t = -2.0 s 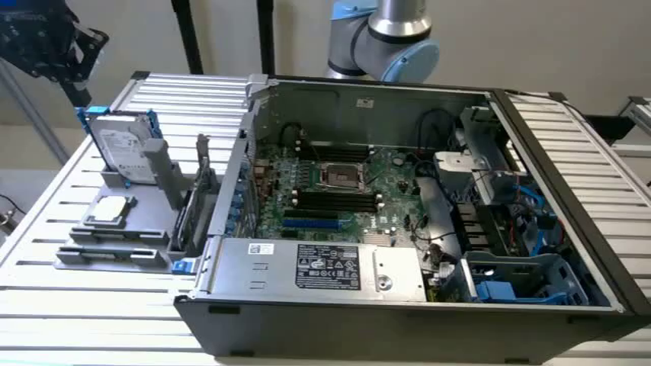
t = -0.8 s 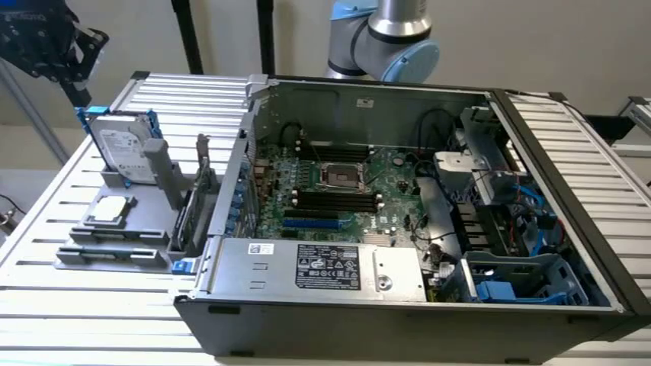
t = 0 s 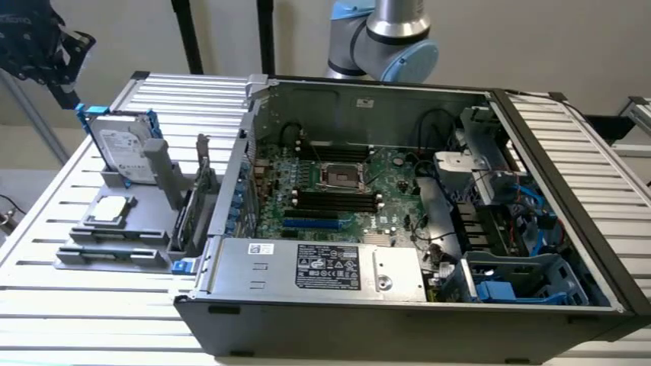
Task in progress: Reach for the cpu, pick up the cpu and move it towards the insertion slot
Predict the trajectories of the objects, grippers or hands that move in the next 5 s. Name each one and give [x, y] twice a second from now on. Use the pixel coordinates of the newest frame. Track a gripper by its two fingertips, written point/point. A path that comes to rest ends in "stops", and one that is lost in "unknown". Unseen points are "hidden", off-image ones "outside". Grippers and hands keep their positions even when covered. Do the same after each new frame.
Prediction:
gripper: [71, 107]/[71, 107] [59, 110]/[58, 110] [52, 113]/[51, 113] [54, 113]/[48, 113] [64, 113]/[38, 112] [70, 111]/[29, 110] [76, 114]/[27, 113] [79, 121]/[31, 119] [82, 128]/[34, 127] [85, 136]/[38, 134] [88, 142]/[42, 141]

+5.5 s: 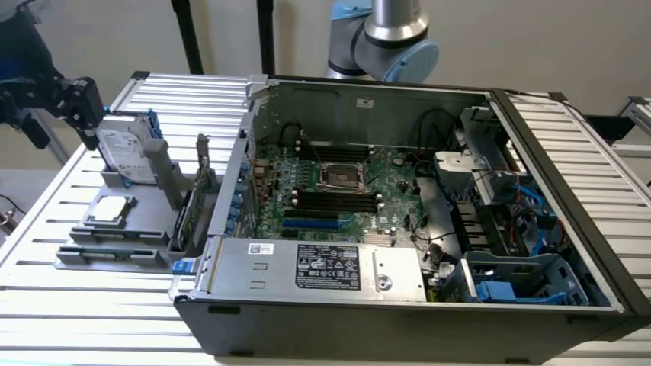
gripper: [93, 148]/[47, 146] [98, 153]/[52, 152] [100, 158]/[56, 157] [103, 162]/[59, 161] [106, 167]/[62, 166] [108, 171]/[66, 170] [111, 175]/[69, 174] [113, 179]/[72, 179] [116, 183]/[75, 182] [118, 187]/[77, 186] [120, 191]/[80, 190]

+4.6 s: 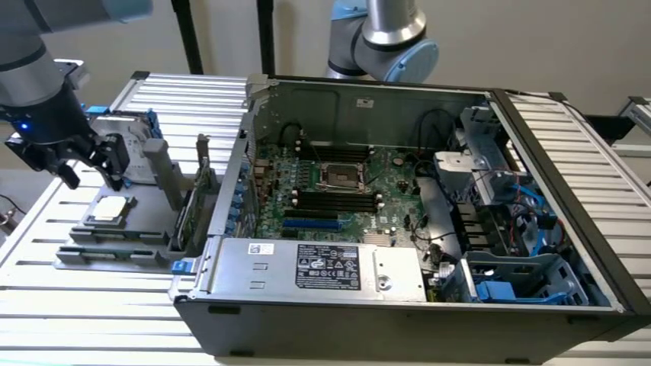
gripper: [118, 188]/[78, 187] [120, 192]/[81, 191] [122, 196]/[83, 195] [124, 200]/[85, 198] [125, 203]/[87, 201] [126, 206]/[89, 204] stops

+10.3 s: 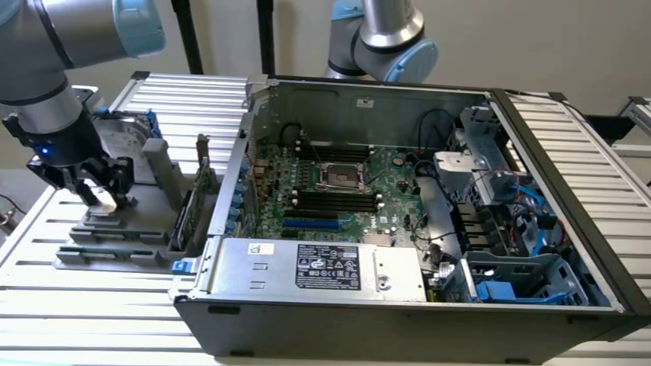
square silver CPU: [105, 203] [100, 193] [95, 183] [90, 174] [90, 164] [91, 154] [97, 142] [108, 129] [120, 119] [135, 112] [152, 107]
gripper: [122, 205]/[94, 204] [118, 197]/[89, 196] [114, 188]/[84, 187] [110, 179]/[80, 177] [109, 169]/[77, 167] [110, 158]/[78, 156] [119, 146]/[85, 145] [129, 134]/[94, 132] [142, 123]/[106, 120] [157, 115]/[120, 113] [173, 110]/[137, 108]

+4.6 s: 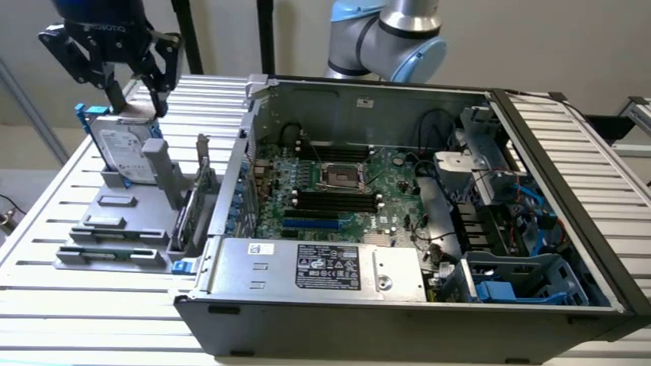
square silver CPU: [138, 111] [156, 107] [173, 104] [192, 104] [211, 104] [230, 104] [248, 104] [267, 104] [285, 104] [303, 103] [314, 103]
gripper: [160, 114]/[124, 112] [177, 110]/[140, 107] [195, 107]/[158, 105] [213, 107]/[176, 104] [231, 107]/[195, 105] [249, 108]/[213, 105] [267, 108]/[231, 106] [285, 108]/[249, 106] [303, 109]/[267, 106] [320, 108]/[286, 106] [336, 106]/[302, 104]

